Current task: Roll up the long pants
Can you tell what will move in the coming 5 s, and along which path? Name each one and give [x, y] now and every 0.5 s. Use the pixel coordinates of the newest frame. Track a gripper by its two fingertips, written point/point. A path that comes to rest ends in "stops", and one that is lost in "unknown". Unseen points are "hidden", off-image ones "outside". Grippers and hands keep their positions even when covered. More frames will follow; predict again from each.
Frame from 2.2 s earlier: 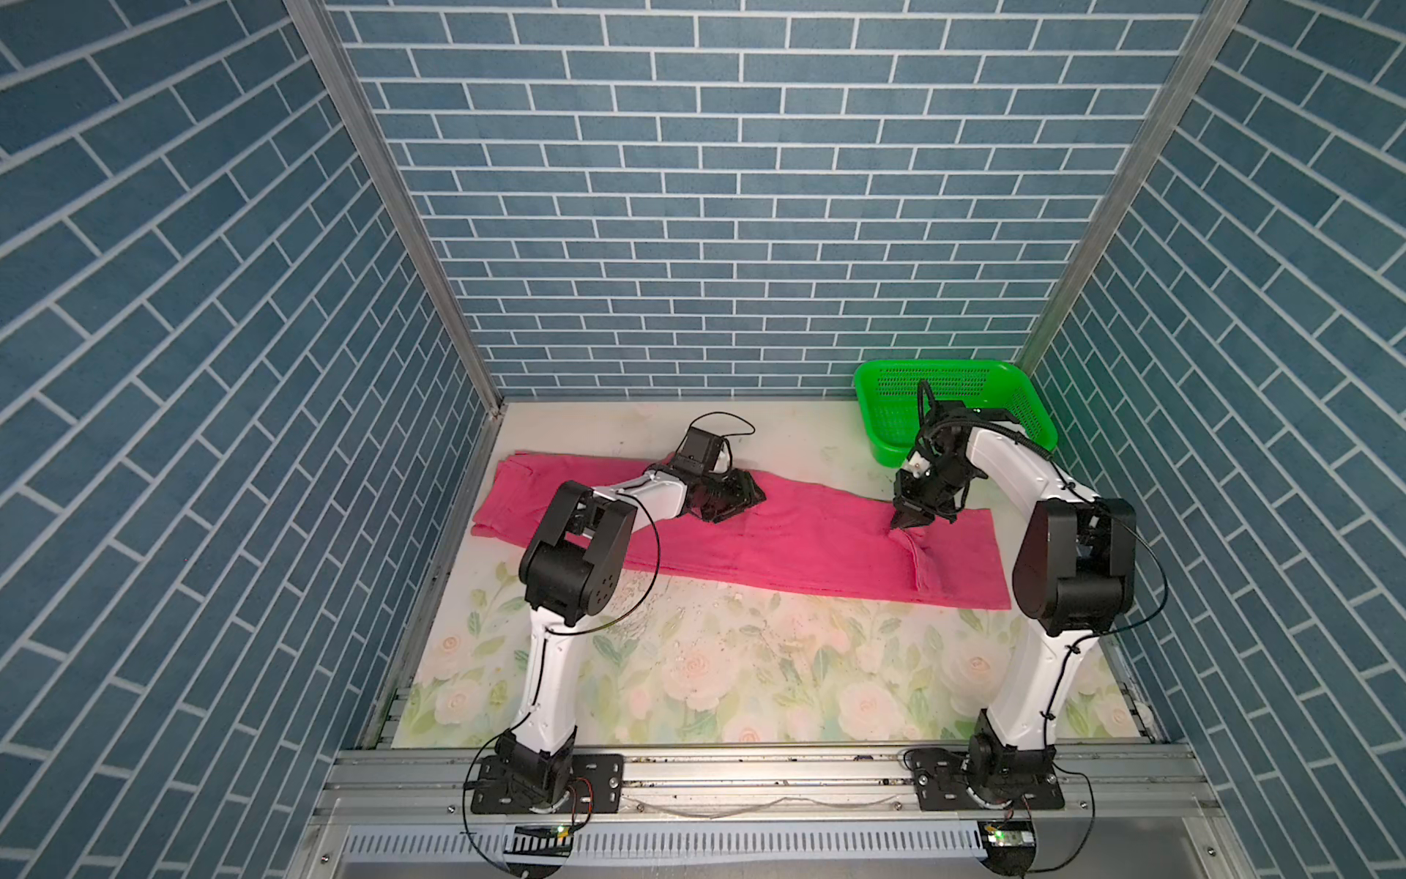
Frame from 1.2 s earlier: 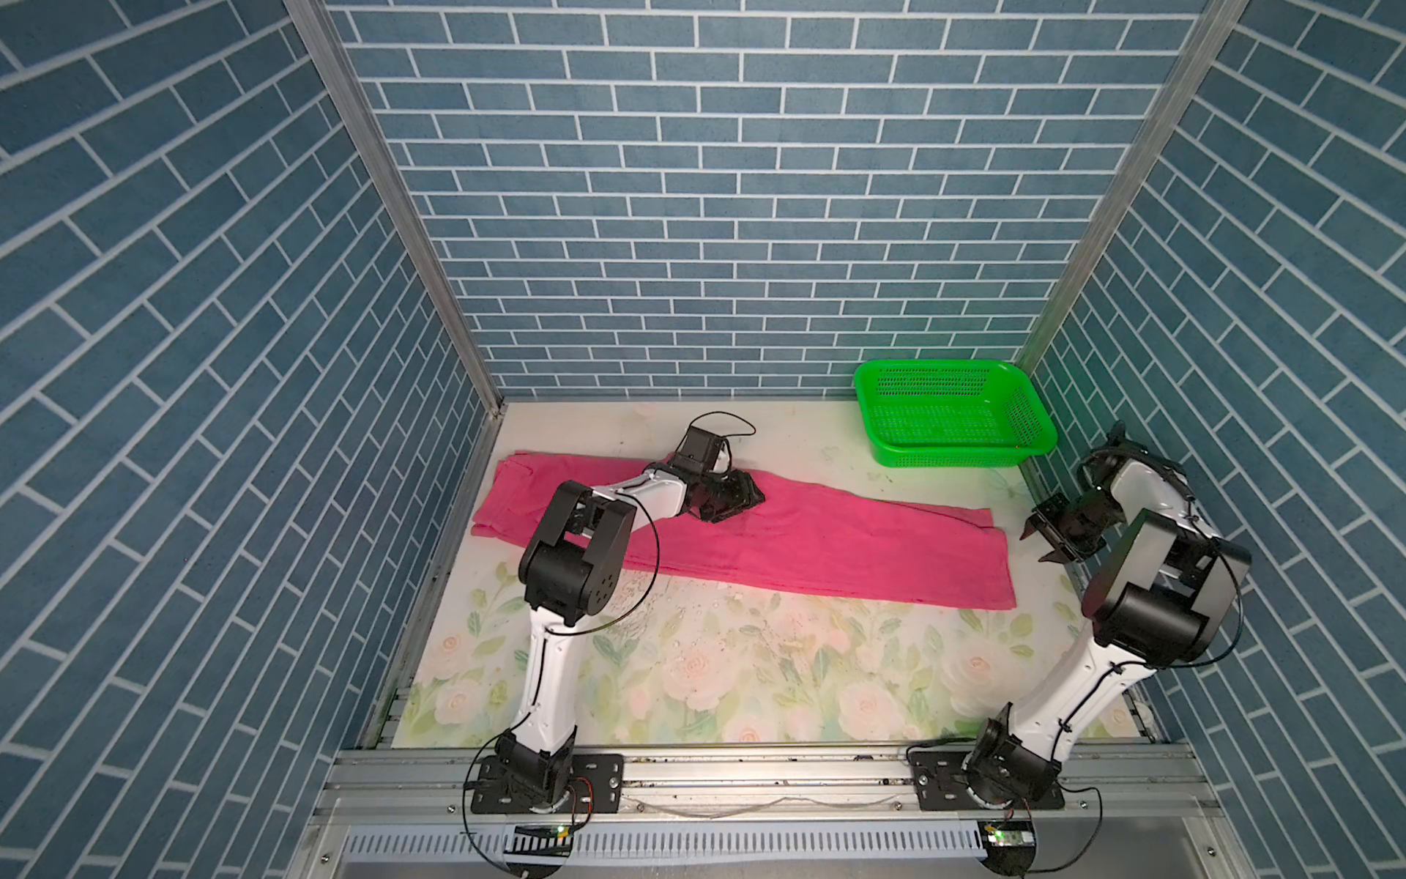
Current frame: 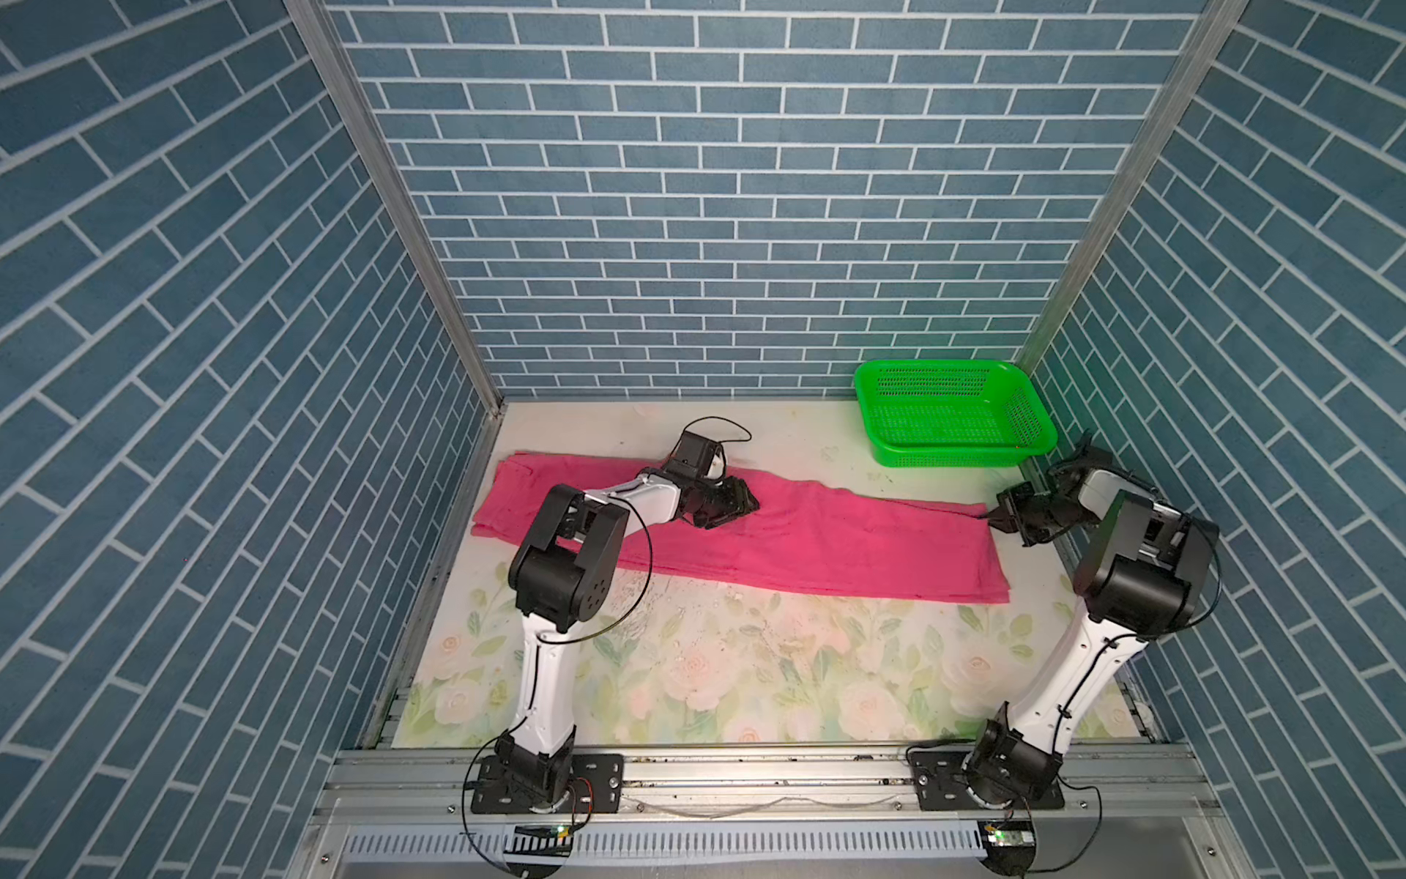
robot's right gripper: [979, 517]/[979, 519] [974, 494]/[976, 495] [994, 521]/[1006, 531] [997, 567]/[1013, 585] [994, 547]/[1009, 564] [990, 551]/[1005, 565] [983, 565]/[993, 574] [989, 570]/[989, 570] [985, 564]/[998, 577] [978, 560]/[988, 570] [983, 560]/[990, 566]

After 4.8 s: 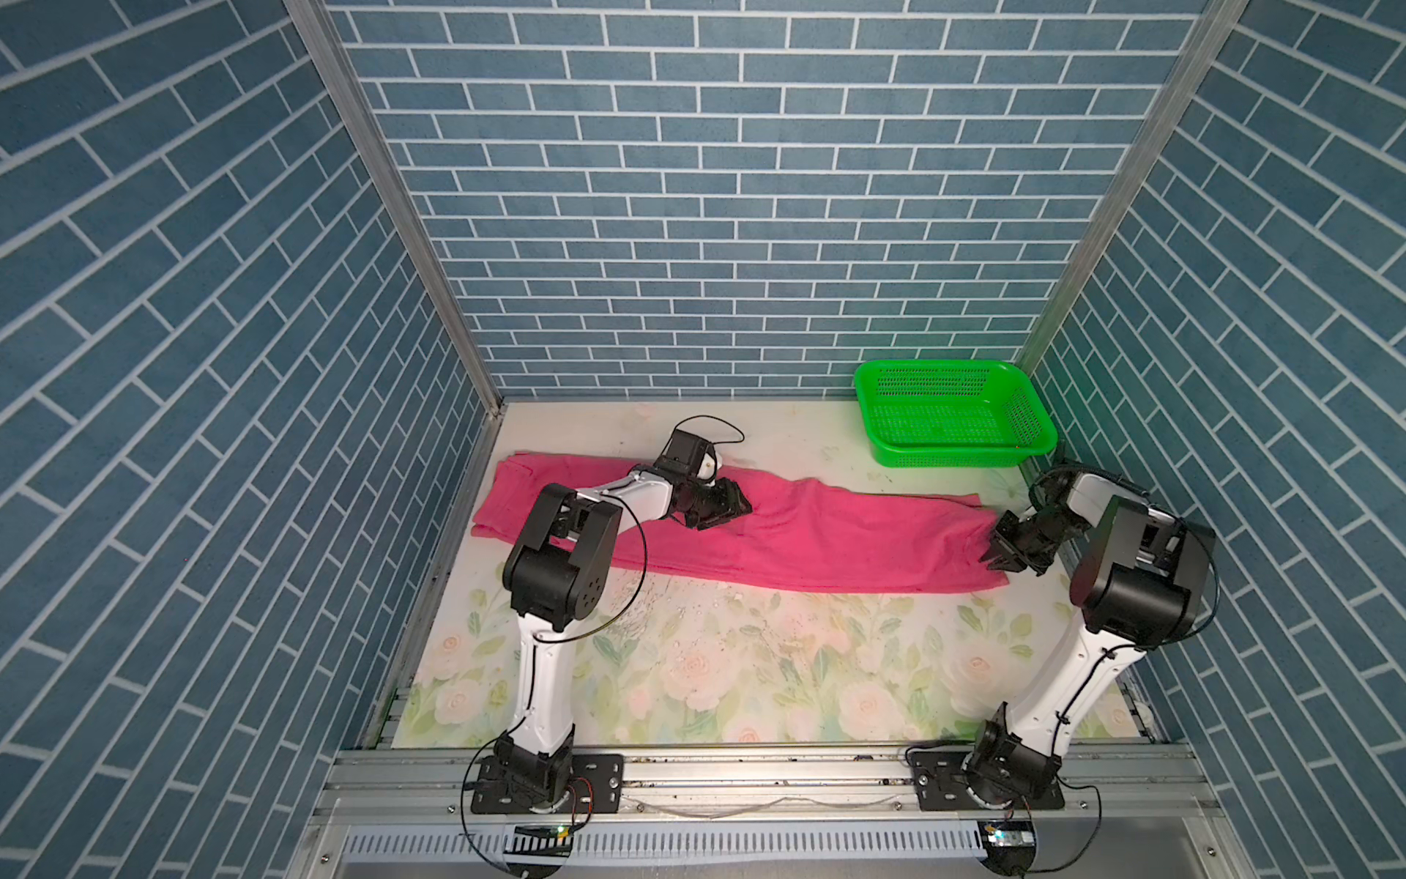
robot's right gripper: [982, 560]/[988, 566] [981, 552]/[993, 563] [989, 553]/[993, 558] [992, 554]/[993, 555] [1011, 568]/[1012, 569] [1001, 596]/[1002, 598] [1003, 598]/[1005, 600] [998, 574]/[1015, 595] [994, 501]/[1005, 515] [980, 527]/[989, 539] [986, 530]/[986, 530]

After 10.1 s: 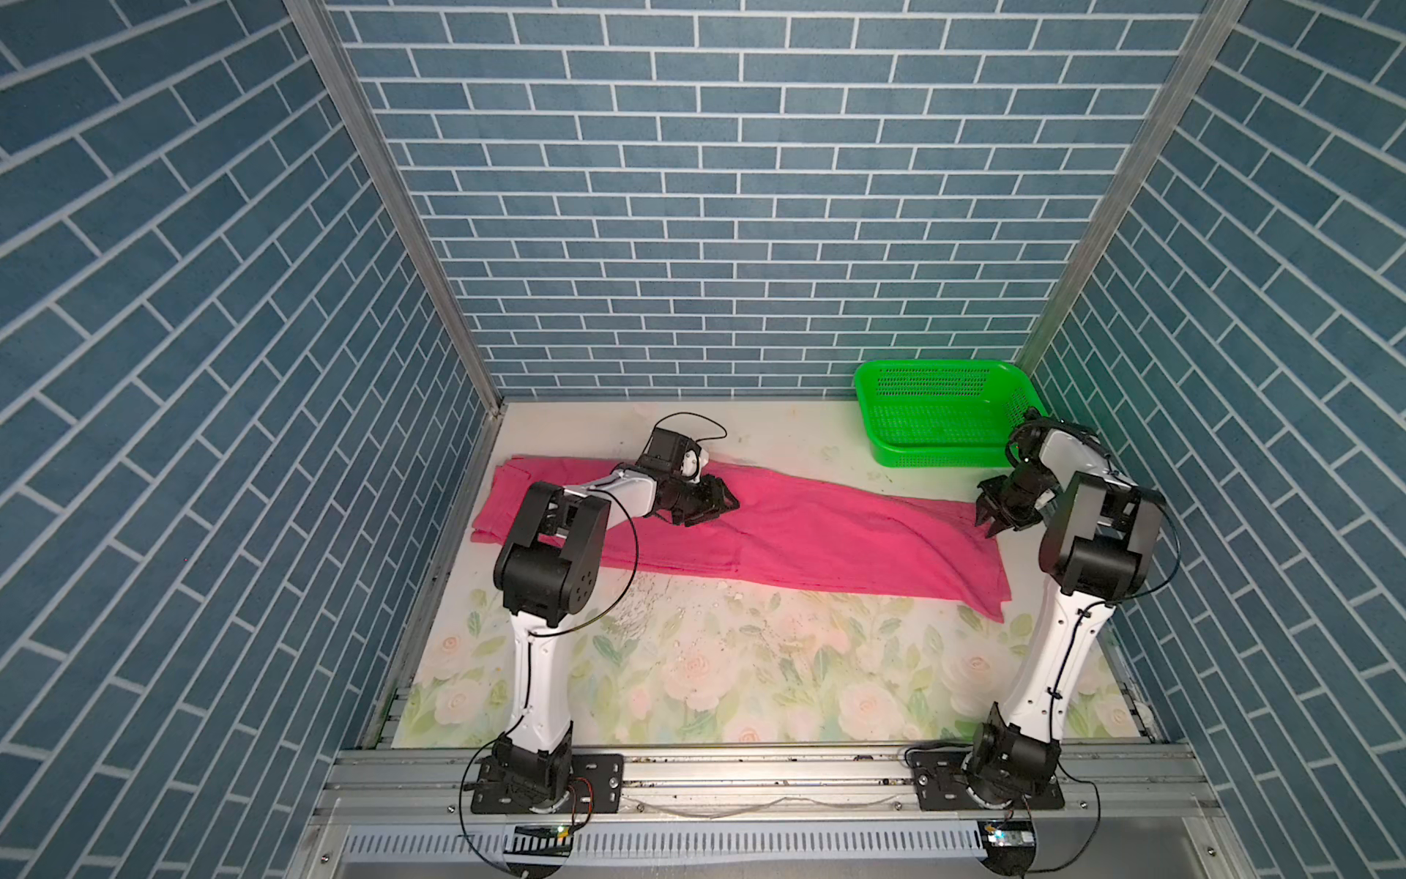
robot's right gripper: [977, 525]/[985, 536] [982, 532]/[983, 532] [984, 528]/[984, 529] [994, 513]/[994, 514] [991, 495]/[991, 496] [986, 504]/[987, 505] [980, 490]/[1002, 515] [988, 566]/[1016, 592] [980, 588]/[1006, 615] [989, 571]/[1012, 595] [992, 580]/[1006, 594]

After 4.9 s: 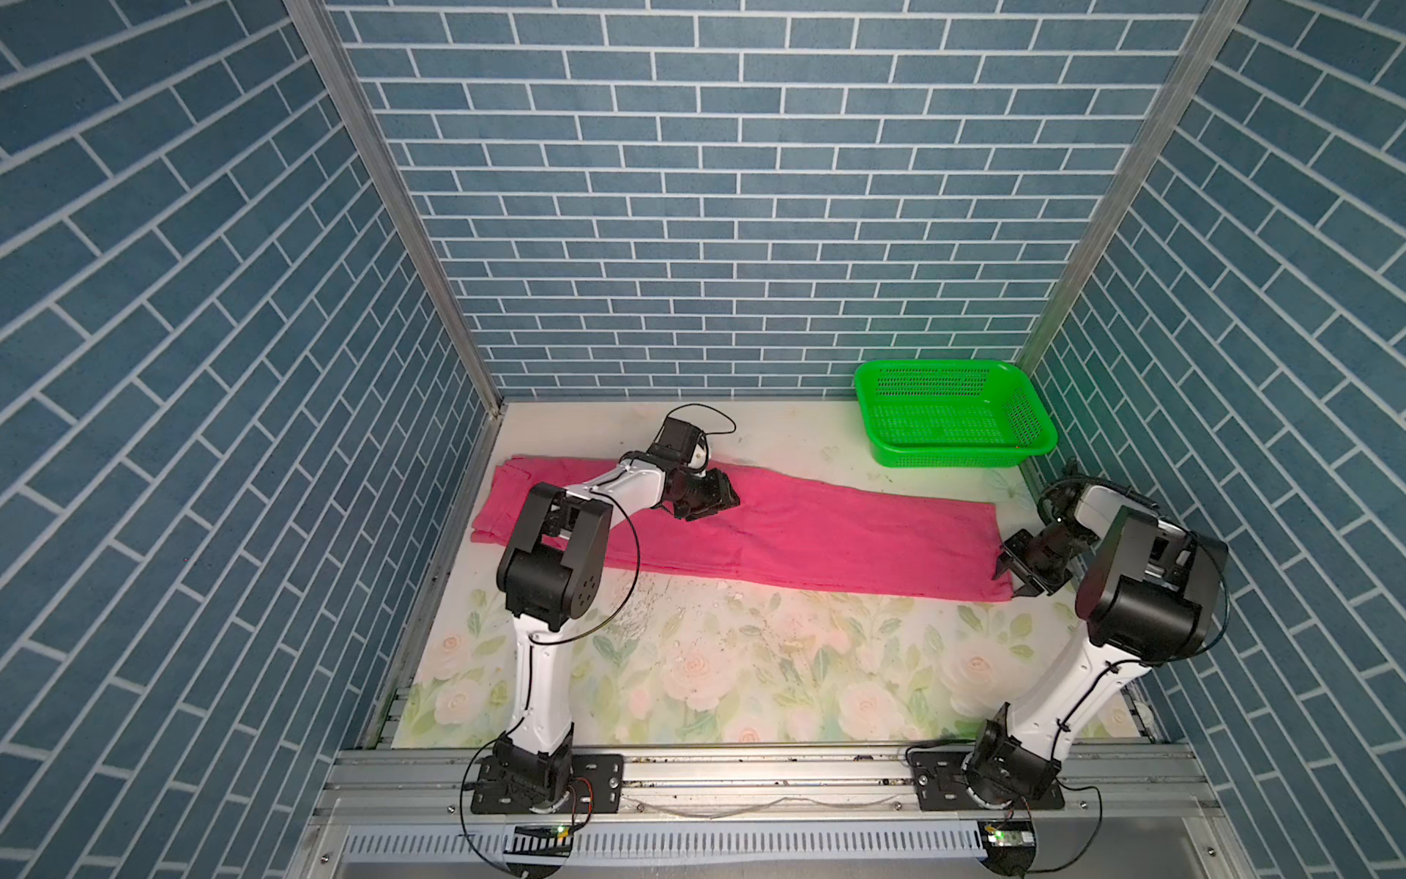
pink long pants: [751, 527] [751, 527] [752, 522] [741, 518] [799, 516] [850, 526] [855, 532] [842, 532] [836, 533] [815, 535] [796, 536]
robot's left gripper: [717, 508]/[739, 501] [661, 467]/[684, 458] [560, 448]/[585, 434] [583, 510]/[606, 498] [658, 498]/[681, 491] [761, 521]/[783, 519] [775, 516]/[802, 512] [647, 406]/[676, 395] [643, 454]/[671, 445] [626, 451]/[655, 441] [628, 465]/[656, 455]
robot's right gripper: [994, 579]/[1009, 595] [993, 581]/[995, 583] [1000, 489]/[1003, 491] [970, 474]/[972, 476] [1061, 477]/[1063, 479] [1023, 438]/[1025, 441] [877, 423]/[879, 425] [804, 441]/[806, 444] [759, 458]/[761, 460] [721, 516]/[723, 517] [691, 513]/[693, 515]

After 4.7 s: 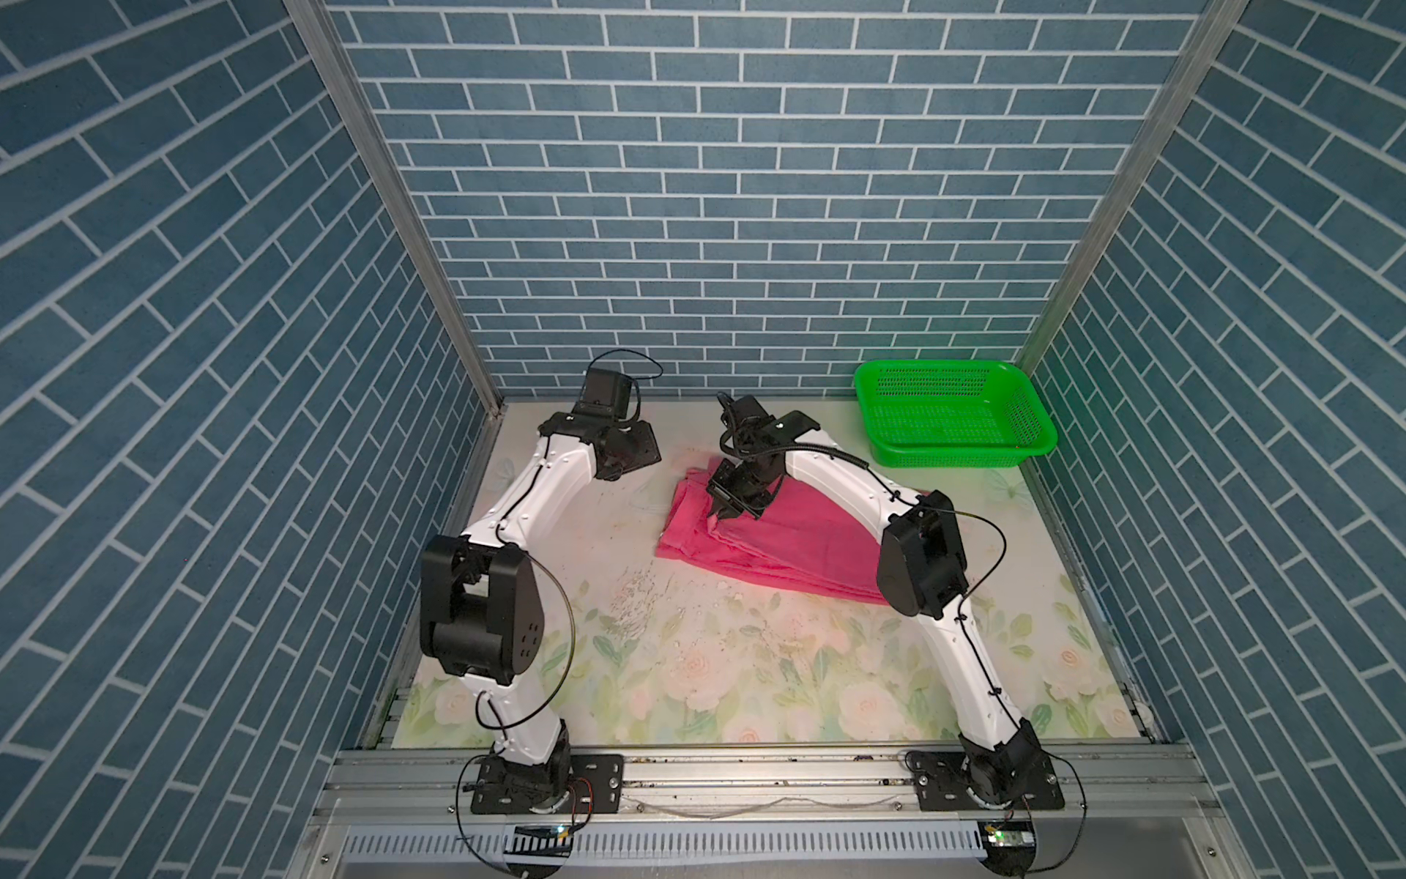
robot's left gripper: [627, 460]/[655, 449] [629, 464]/[656, 454] [649, 452]/[673, 442] [667, 519]/[693, 515] [684, 497]/[708, 495] [681, 511]/[704, 512] [684, 519]/[705, 519] [678, 506]/[701, 509] [684, 512]/[705, 514] [701, 506]/[704, 506] [689, 457]/[692, 457]
robot's right gripper: [707, 516]/[709, 517] [666, 508]/[694, 530] [710, 510]/[743, 536] [879, 479]/[904, 515] [890, 501]/[916, 536] [892, 499]/[917, 534] [895, 498]/[919, 532] [895, 498]/[918, 532] [894, 498]/[918, 531] [894, 501]/[917, 533] [896, 511]/[918, 543]

